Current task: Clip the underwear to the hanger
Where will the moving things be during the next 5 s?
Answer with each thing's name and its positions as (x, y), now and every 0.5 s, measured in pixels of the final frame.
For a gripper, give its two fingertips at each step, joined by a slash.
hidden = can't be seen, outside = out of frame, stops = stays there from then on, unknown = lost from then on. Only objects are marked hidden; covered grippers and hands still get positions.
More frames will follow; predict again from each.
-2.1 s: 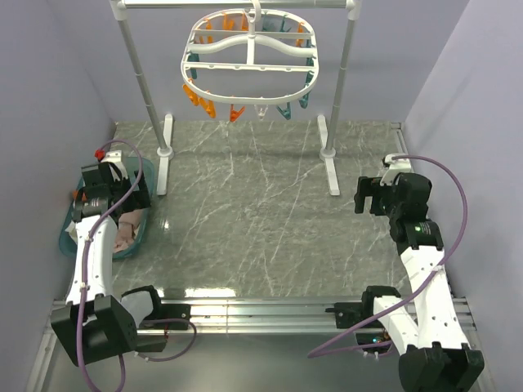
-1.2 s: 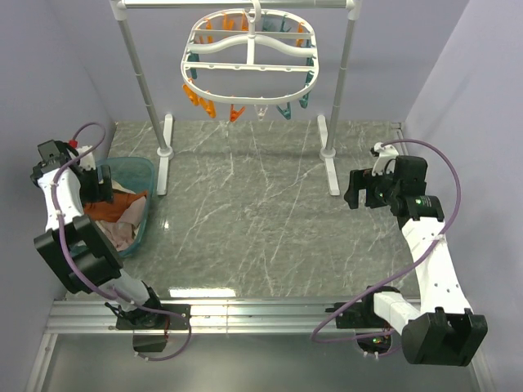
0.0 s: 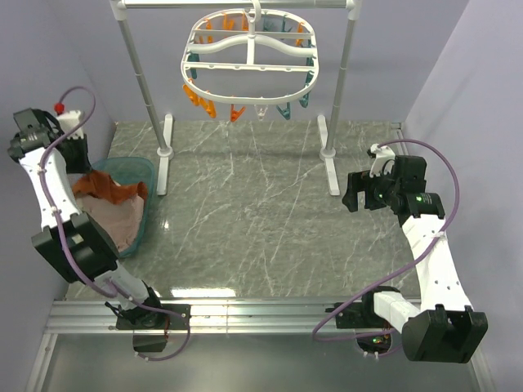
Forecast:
rust-orange underwear with cream waistband: (109, 186) (125, 169) (164, 194) (214, 233) (245, 234) (270, 235) (258, 252) stops
robot's left gripper: (92, 170)/(92, 170) (101, 139)/(101, 139) (158, 170)/(158, 170) (207, 216)/(207, 216) (258, 191)/(258, 191) (241, 260)/(241, 261) (233, 246)/(236, 265) (247, 219)/(254, 227) (262, 227)/(265, 231) (255, 236)/(259, 241) (246, 227)/(250, 233)
robot's right gripper: (344, 200)/(369, 195) (344, 194)/(369, 188) (343, 196)/(368, 190) (341, 199)/(365, 193) (341, 200)/(364, 193) (341, 203)/(363, 196) (328, 215)/(344, 208) (320, 215)/(334, 211) (313, 214)/(322, 212) (308, 215)/(316, 214) (308, 215)/(316, 214)

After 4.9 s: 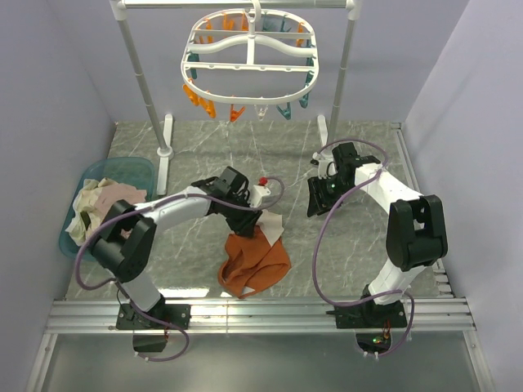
rust-orange underwear with cream waistband: (256, 253) (255, 252) (253, 252) (233, 253) (227, 254) (226, 254) (226, 254) (228, 253) (242, 245) (244, 244) (245, 238)
robot's left gripper: (249, 230)/(252, 236) (237, 229)/(242, 237) (233, 234)/(233, 234) (190, 249)/(190, 249) (177, 238)/(186, 245) (192, 218)/(202, 223) (196, 221)/(204, 225) (200, 223)/(200, 223) (205, 213)/(205, 213) (202, 200)/(212, 203) (211, 208)/(211, 208)
robot's right gripper: (308, 215)/(316, 214) (307, 215)/(316, 214) (307, 215)/(316, 214) (306, 216)/(314, 214) (284, 219)/(292, 216) (260, 224)/(267, 221) (250, 223)/(258, 220) (262, 224)/(262, 224) (286, 212)/(286, 212) (284, 211)/(292, 210) (282, 212)/(282, 212)

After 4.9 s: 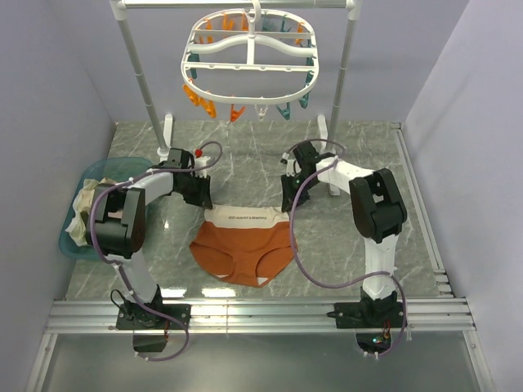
rust-orange underwear with cream waistband: (244, 244) (247, 221) (249, 212) (254, 243) (252, 234) (251, 227) stops
robot's left gripper: (210, 207)/(212, 207) (198, 193)/(198, 193) (195, 204)/(195, 204) (192, 214)/(192, 214) (202, 204)/(203, 204) (200, 192)/(209, 193) (177, 183)/(191, 186) (173, 169)/(188, 178) (174, 131)/(187, 136) (169, 89)/(187, 95) (180, 97)/(197, 100)
robot's right gripper: (283, 211)/(283, 211) (294, 190)/(294, 190) (306, 198)/(306, 198) (315, 202)/(315, 202) (295, 194)/(295, 194) (288, 185)/(299, 184) (307, 169)/(322, 168) (325, 173)/(343, 165) (310, 139)/(328, 129) (289, 177)/(306, 161) (287, 195)/(302, 178)

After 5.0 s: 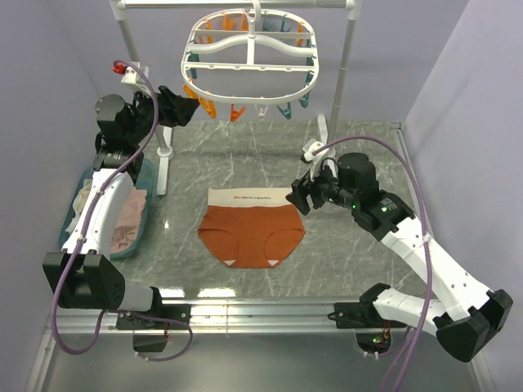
robot's left gripper: (181, 97)/(198, 100) (184, 92)/(202, 94) (185, 89)/(201, 91) (189, 86)/(196, 86) (192, 87)/(197, 88) (193, 91)/(198, 92) (189, 89)/(201, 92) (188, 87)/(201, 91) (188, 84)/(200, 88) (195, 86)/(196, 87) (195, 87)/(196, 87)
robot's right gripper: (286, 196)/(301, 179) (279, 193)/(294, 177) (278, 194)/(292, 178) (276, 196)/(290, 181) (272, 193)/(285, 180) (255, 170)/(268, 158) (252, 167)/(266, 155) (252, 168)/(266, 156) (251, 170)/(265, 158) (252, 171)/(264, 159) (235, 196)/(249, 186)

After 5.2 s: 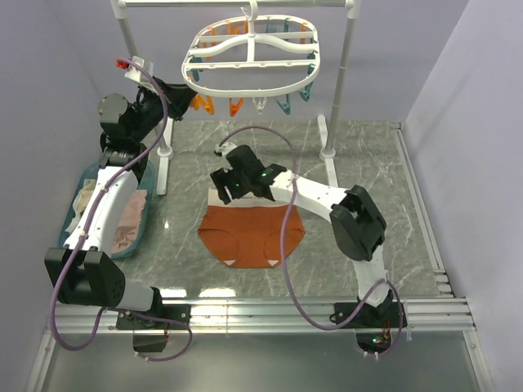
rust-orange underwear with cream waistband: (251, 227) (251, 227) (252, 227) (255, 227) (252, 216) (244, 200) (234, 184) (224, 167) (219, 164) (216, 160) (214, 158)
robot's left gripper: (195, 87)/(196, 87) (195, 87)/(196, 88) (195, 89)/(196, 89) (195, 89)/(196, 89) (196, 90)/(197, 91) (196, 91)/(197, 92) (197, 93)/(197, 93) (198, 95)/(198, 95) stops
robot's right gripper: (220, 198)/(235, 188) (208, 210)/(227, 199) (217, 209)/(236, 198) (227, 204)/(237, 199) (237, 204)/(237, 204) (224, 167)/(224, 167) (221, 146)/(221, 146) (215, 144)/(215, 144) (210, 143)/(210, 143) (208, 136)/(208, 136) (206, 132)/(206, 132)

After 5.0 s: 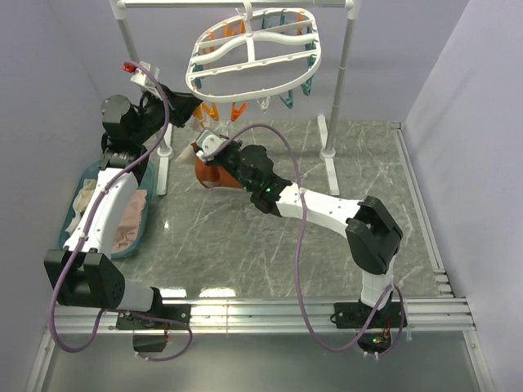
robot's left gripper: (199, 97)/(200, 97) (200, 97)/(200, 98) (200, 98)/(201, 98) (200, 98)/(200, 99) (201, 102)/(202, 102) (201, 102)/(202, 102) (202, 102)/(204, 103) (201, 100)/(205, 102) (198, 94)/(206, 97) (192, 87)/(209, 93) (170, 90)/(189, 91)
robot's right gripper: (206, 132)/(206, 132) (206, 132)/(206, 132) (205, 134)/(205, 134) (206, 135)/(206, 135) (204, 129)/(204, 129) (204, 129)/(204, 129) (206, 125)/(206, 125) (205, 125)/(205, 125) (206, 123)/(206, 123) (206, 118)/(206, 118) (204, 124)/(208, 120)

